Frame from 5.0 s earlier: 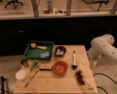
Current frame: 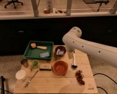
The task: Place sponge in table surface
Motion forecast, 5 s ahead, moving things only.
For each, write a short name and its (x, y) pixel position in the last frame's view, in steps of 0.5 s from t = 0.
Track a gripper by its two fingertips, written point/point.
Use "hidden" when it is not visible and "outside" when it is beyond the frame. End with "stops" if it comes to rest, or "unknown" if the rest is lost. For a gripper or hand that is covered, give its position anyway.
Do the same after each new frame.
robot's right gripper: (70, 59)/(66, 46) (68, 57)/(65, 45) (67, 55)/(64, 43) (65, 53)/(62, 41) (63, 52)/(60, 40) (61, 50)/(58, 39) (59, 50)/(56, 39) (58, 49)/(55, 39) (57, 49)/(54, 39) (56, 49)/(54, 39) (55, 49)/(54, 38)

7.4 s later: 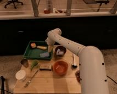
robot's right gripper: (49, 53)/(45, 43) (48, 55)/(44, 45) (47, 56)/(43, 47) (47, 58)/(42, 49) (46, 59)/(42, 51) (45, 59)/(43, 54) (44, 57)/(44, 56) (44, 57)/(44, 56) (44, 53)/(44, 52) (44, 52)/(43, 51) (45, 55)/(42, 51)

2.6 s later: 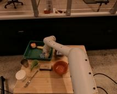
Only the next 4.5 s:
blue-gray sponge: (44, 55) (44, 55) (44, 55) (44, 54) (44, 54) (44, 54) (44, 53) stops
robot's right gripper: (45, 59)/(43, 55) (44, 57)/(44, 56) (45, 56)/(44, 56) (44, 52)/(44, 52) (44, 53)/(43, 51) (44, 55)/(42, 50) (45, 57)/(41, 50) (44, 54)/(43, 52) stops

